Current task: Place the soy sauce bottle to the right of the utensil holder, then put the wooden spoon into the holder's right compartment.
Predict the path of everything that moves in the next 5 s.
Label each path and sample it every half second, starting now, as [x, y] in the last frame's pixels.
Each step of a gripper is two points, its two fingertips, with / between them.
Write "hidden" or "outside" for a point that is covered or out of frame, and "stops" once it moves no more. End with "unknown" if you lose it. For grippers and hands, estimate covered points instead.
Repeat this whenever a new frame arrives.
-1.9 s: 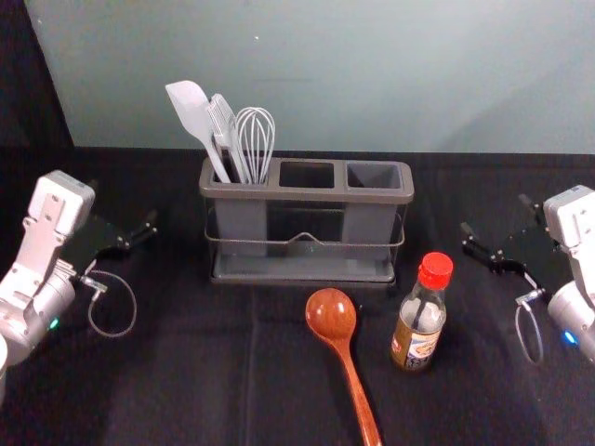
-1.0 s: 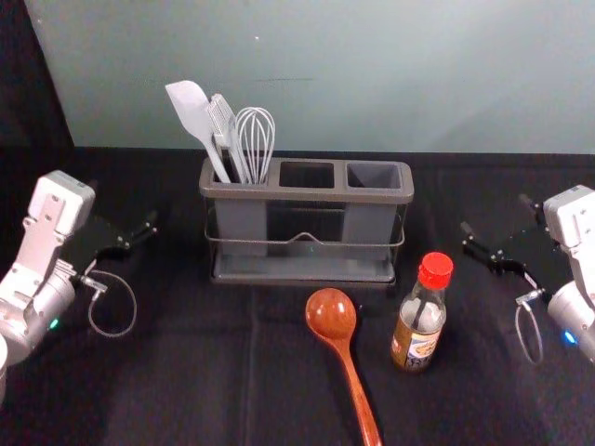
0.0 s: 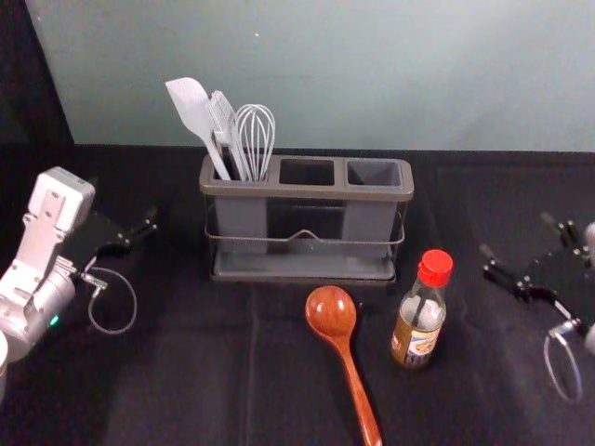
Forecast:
soy sauce bottle with red cap: [421, 313] [421, 313] [421, 313] [421, 313] [421, 313] [420, 314] [433, 306] [462, 296] [482, 294] [478, 286] [464, 257]
robot's right gripper: [485, 253]/[541, 222] [500, 292]/[557, 257] [457, 311]/[509, 271] [410, 280]/[461, 241] [385, 280]/[434, 241] [398, 272]/[428, 249] [414, 262]/[434, 247] [453, 249]/[474, 234] [471, 245]/[492, 231] [467, 238]/[488, 225] [453, 211]/[471, 199]

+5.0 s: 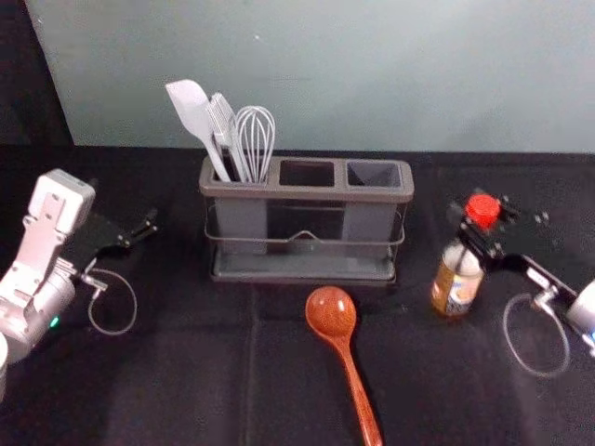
soy sauce bottle with red cap: [464, 257] [453, 231] [440, 222] [434, 220] [437, 222] stops
robot's right gripper: [453, 211]/[471, 199] [443, 186]/[461, 175] [429, 177]/[447, 166] [423, 176]/[442, 165] [433, 150]/[476, 126] [386, 243]/[432, 205] [349, 344]/[387, 300] [345, 354]/[382, 309] [349, 344]/[386, 299] [334, 354]/[376, 312] [306, 348]/[354, 315]

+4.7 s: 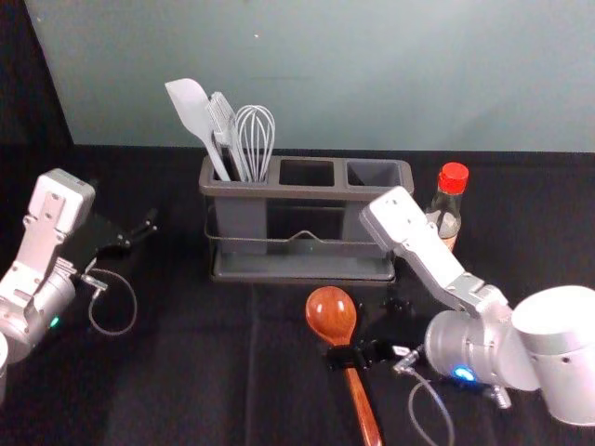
wooden spoon: [345, 356] [345, 356] [345, 356] [345, 356] [345, 356] [345, 355] [345, 354] [372, 374] [411, 386] [424, 346] [437, 307]
robot's right gripper: [325, 353]/[369, 313] [302, 339]/[350, 309] [305, 322]/[354, 294] [301, 326]/[350, 297] [302, 329]/[349, 299] [305, 329]/[346, 302] [305, 326]/[344, 299] [329, 357]/[365, 323] [366, 377]/[398, 336] [384, 300]/[425, 256] [403, 252]/[453, 209]

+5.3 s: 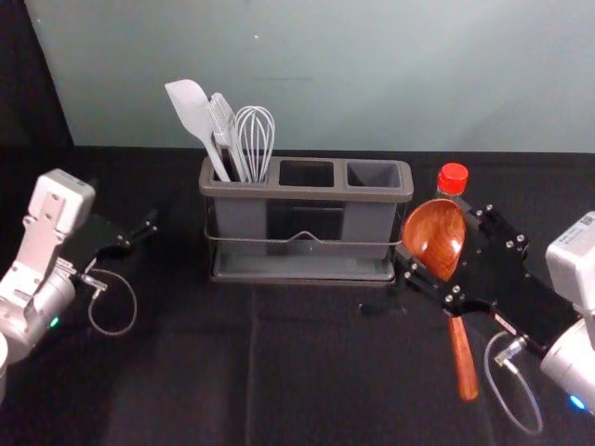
wooden spoon: [444, 283] [434, 215] [423, 147] [402, 89] [372, 73] [365, 72] [358, 85] [358, 108] [362, 133] [363, 145] [362, 153]
robot's right gripper: [402, 252]/[453, 209] [409, 225]/[463, 181] [399, 124]/[456, 73] [360, 63]/[412, 8] [331, 53]/outside [325, 46]/outside [317, 59]/[363, 12] [321, 83]/[366, 39] [326, 110]/[371, 69] [331, 123]/[376, 84] [329, 127]/[375, 87]

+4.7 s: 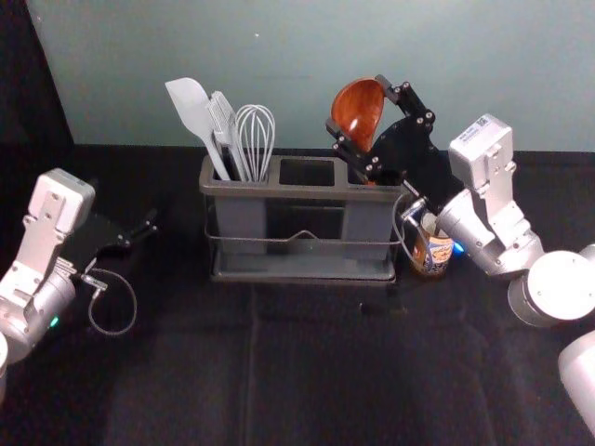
wooden spoon: [363, 149] [361, 156] [359, 163] stops
robot's right gripper: [330, 124]/[374, 85] [331, 122]/[385, 77] [344, 122]/[403, 79] [360, 144]/[424, 99] [433, 156]/[507, 120] [497, 213]/[569, 190] [500, 246]/[569, 225] [491, 259]/[558, 236] [495, 270]/[554, 246] [483, 232]/[536, 204] [467, 198]/[518, 170]

